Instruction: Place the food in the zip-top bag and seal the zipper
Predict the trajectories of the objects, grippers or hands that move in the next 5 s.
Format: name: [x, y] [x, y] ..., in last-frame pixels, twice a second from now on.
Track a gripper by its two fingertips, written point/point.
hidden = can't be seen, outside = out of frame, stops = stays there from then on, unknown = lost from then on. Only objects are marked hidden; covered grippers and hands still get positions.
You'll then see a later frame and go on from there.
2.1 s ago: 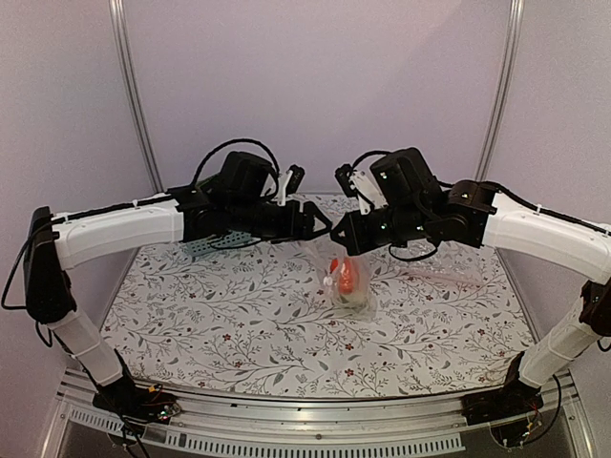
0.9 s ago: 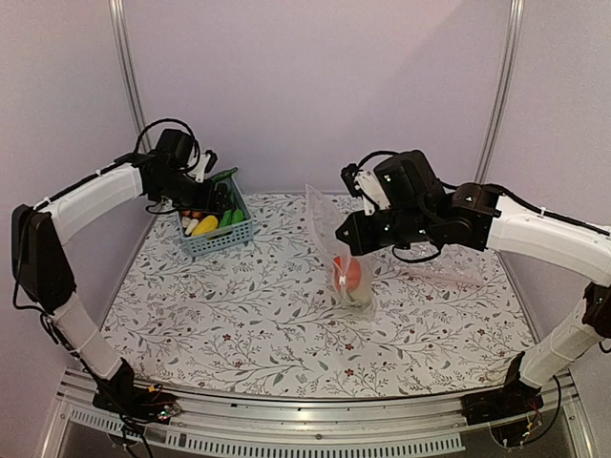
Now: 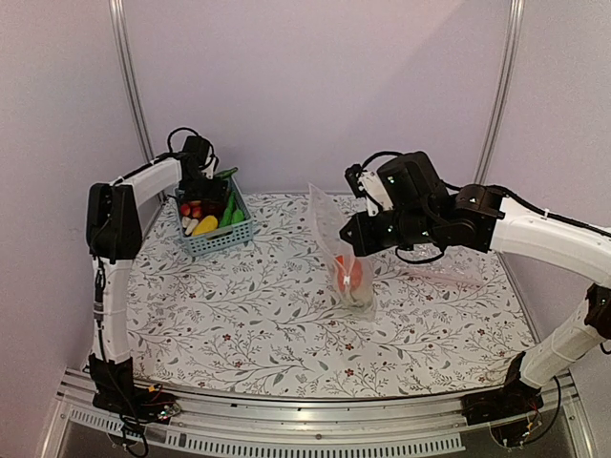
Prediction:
dark red pepper: [212, 203] [212, 203] [212, 203] [205, 201] [197, 196] [229, 205] [274, 223] [318, 208] [319, 230] [326, 239] [333, 245]
robot's left gripper: [200, 198]/[224, 199] [201, 203]/[222, 206] [202, 203]/[220, 206] [189, 190]/[208, 190] [181, 198]/[200, 192] [217, 209]/[230, 201] [260, 226]/[270, 218] [304, 210]/[316, 202] [304, 230]/[320, 225] [311, 237]/[331, 235] [326, 240]/[348, 240]

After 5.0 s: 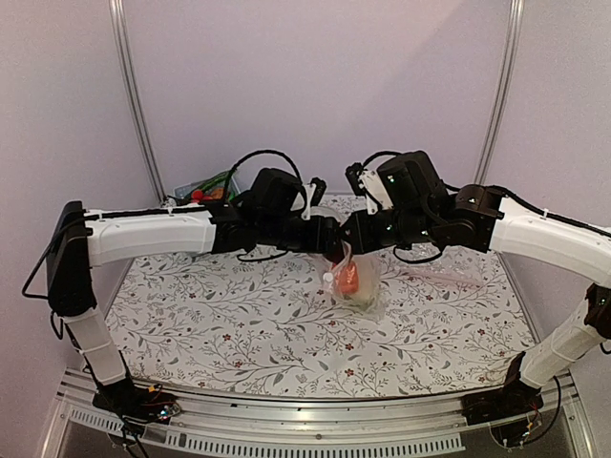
dark red pepper: [333, 245] [334, 248] [335, 249] [341, 252] [347, 256] stops
orange toy vegetable: [346, 278] [346, 281] [351, 279] [355, 280] [359, 281] stops
robot's left gripper: [326, 240]/[348, 240] [322, 243]/[350, 245] [313, 230]/[344, 233] [278, 203]/[310, 206] [220, 194]/[254, 194] [202, 205]/[225, 204] [199, 215]/[216, 217] [198, 225]/[213, 228] [197, 224]/[212, 228] [193, 217]/[205, 221] [194, 208]/[208, 211]

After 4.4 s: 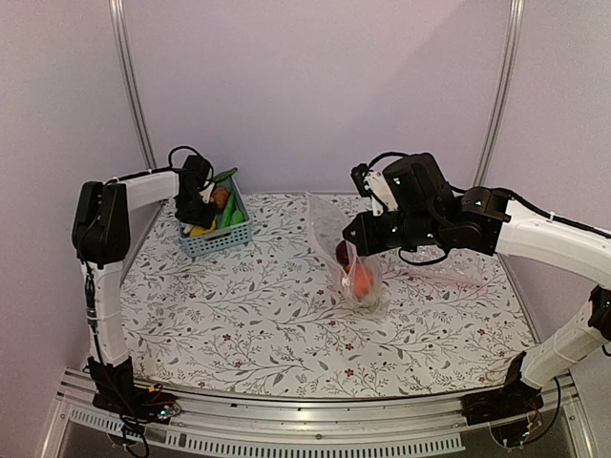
white garlic: [187, 227] [187, 227] [187, 227] [187, 227] [186, 227] [187, 224] [187, 225] [186, 226] [186, 225] [183, 202] [205, 198]
robot's left gripper: [196, 222]/[209, 225] [190, 201]/[205, 204] [198, 222]/[211, 225] [196, 225]/[211, 229] [195, 225]/[209, 230] [191, 216]/[201, 219] [187, 215]/[199, 218] [184, 222]/[193, 224] [187, 221]/[189, 222] [183, 202]/[185, 203] [192, 191]/[194, 191]

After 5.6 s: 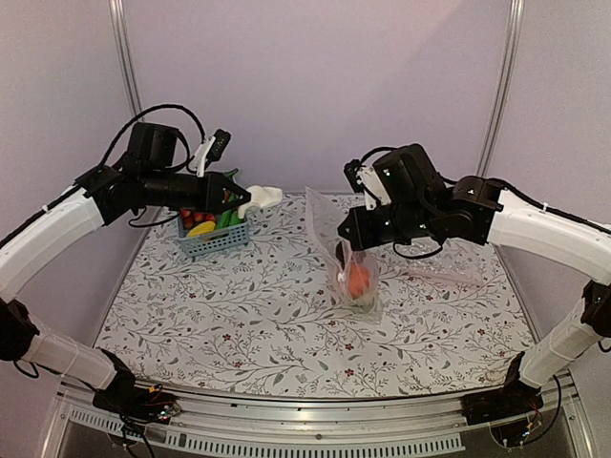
clear zip-top bag: [344, 256] [344, 256] [344, 258] [343, 263] [344, 265] [348, 260] [348, 254] [347, 252] [347, 251] [346, 252] [340, 269]
dark red pepper: [349, 254] [349, 255] [349, 255] [351, 259] [353, 260] [357, 254] [357, 250] [357, 248] [357, 248] [358, 249] [357, 269]
white garlic: [261, 198] [298, 225] [317, 232] [325, 237] [338, 251] [344, 250] [346, 244] [346, 241] [346, 241] [347, 244] [348, 274]
orange toy vegetable: [356, 280] [356, 280] [354, 281] [345, 286] [344, 288] [345, 280] [344, 274] [344, 272] [344, 272] [342, 273] [326, 295]
pale green cabbage: [362, 298] [362, 298] [360, 300] [355, 305] [354, 307] [351, 302] [349, 297] [347, 295] [347, 295] [345, 295] [316, 315]
robot's left gripper: [248, 198]/[249, 198] [289, 225]/[290, 225] [305, 227]/[306, 227] [323, 226]/[324, 226] [321, 230]/[335, 229] [291, 196]/[311, 202] [305, 260]/[320, 270] [315, 254]/[321, 258] [318, 253]/[322, 255] [318, 251]/[318, 251] [309, 250]/[309, 250]
robot's right gripper: [340, 231]/[340, 231] [339, 232]/[339, 232] [336, 233]/[336, 233] [328, 237]/[328, 237] [327, 237]/[327, 237] [336, 224]/[336, 224] [341, 206]/[341, 206] [341, 205]/[341, 205] [341, 205]/[341, 205] [340, 205]/[348, 207] [347, 189]/[370, 188]

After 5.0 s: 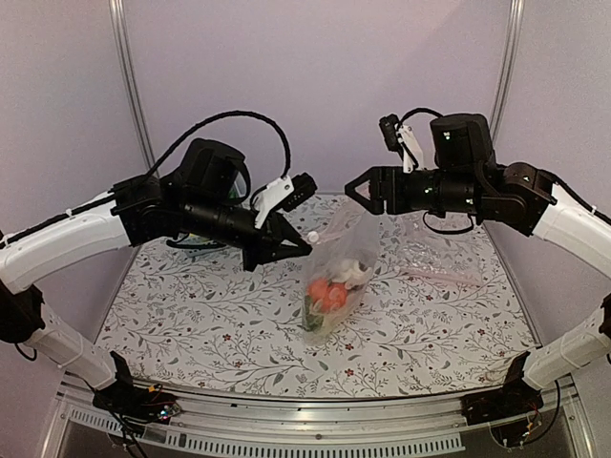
clear zip-top bag: [341, 267] [331, 289] [332, 294] [334, 292] [334, 292] [334, 292] [336, 290] [337, 287] [336, 283] stops
dark red pepper: [357, 268] [352, 288] [351, 292] [351, 299] [353, 302] [353, 302] [354, 303] [355, 303] [355, 301] [354, 303] [353, 310]
white garlic: [348, 273] [340, 294] [338, 298] [337, 304] [337, 306] [337, 307] [337, 307] [339, 306] [339, 303] [336, 303] [335, 307]
orange toy vegetable: [327, 294] [319, 314] [318, 318] [315, 323] [314, 324] [314, 324] [314, 323] [312, 320] [311, 315] [309, 310] [308, 311]
pale green cabbage: [317, 314] [300, 332] [298, 335] [294, 337] [292, 338] [291, 337] [290, 334] [289, 330] [288, 324] [285, 313] [285, 307]
robot's left gripper: [309, 250]/[309, 250] [295, 265]/[295, 265] [294, 270]/[294, 270] [292, 269]/[292, 269] [292, 267]/[292, 267] [292, 266]/[292, 266] [291, 264]/[291, 264] [293, 253]/[293, 253] [292, 244]/[292, 244] [286, 238]/[286, 238] [281, 233]/[281, 233]
robot's right gripper: [347, 189]/[370, 188] [321, 230]/[325, 213] [301, 261]/[297, 245] [299, 263]/[297, 254] [294, 266]/[293, 260] [290, 261]/[289, 256] [289, 256]/[289, 255] [294, 246]/[294, 244] [298, 239]/[299, 238] [309, 241]/[310, 239] [318, 244]/[319, 241]

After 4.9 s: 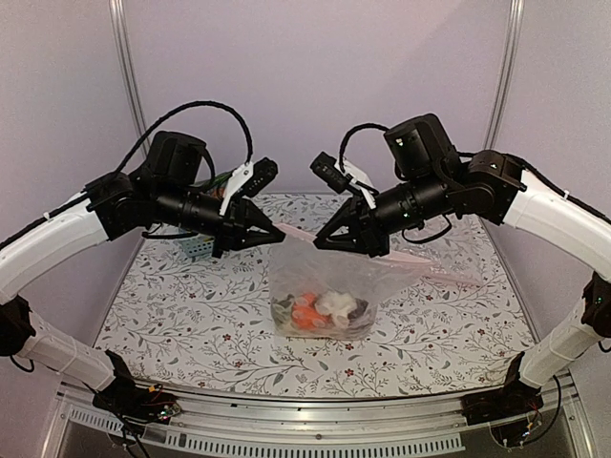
clear zip-top bag: [333, 283] [323, 279] [306, 273] [315, 270] [315, 268] [314, 269] [316, 273] [321, 281] [324, 286] [324, 290] [323, 291]
dark red pepper: [353, 309] [350, 319] [333, 317] [338, 309] [337, 307] [336, 309] [340, 311] [345, 311] [343, 310] stops
white garlic: [336, 307] [327, 304] [311, 297] [317, 296] [316, 296] [315, 296] [318, 299] [322, 304] [326, 307] [325, 313] [323, 315]
orange toy vegetable: [308, 312] [305, 303] [294, 293] [293, 298] [292, 300] [291, 298] [293, 301] [297, 308] [301, 313] [299, 317] [297, 318]
pale green cabbage: [285, 309] [285, 293] [277, 283] [272, 293] [269, 296] [269, 293] [271, 295] [275, 304] [277, 312] [277, 316] [276, 317]
robot's left gripper: [282, 235]/[282, 235] [269, 222]/[269, 222] [256, 211]/[256, 211] [261, 217]/[261, 217] [261, 217]/[261, 217] [261, 217]/[261, 217] [259, 208]/[263, 229] [292, 201]/[292, 235] [308, 237]/[308, 247] [310, 245]/[310, 245] [308, 248]/[308, 248]
robot's right gripper: [318, 244]/[319, 241] [322, 247]/[324, 244] [335, 247]/[336, 244] [327, 231]/[336, 226] [320, 227]/[330, 222] [318, 232]/[321, 231] [319, 234]/[320, 233] [328, 243]/[329, 242] [334, 247]/[334, 246] [334, 254]/[334, 253] [332, 260]/[332, 259]

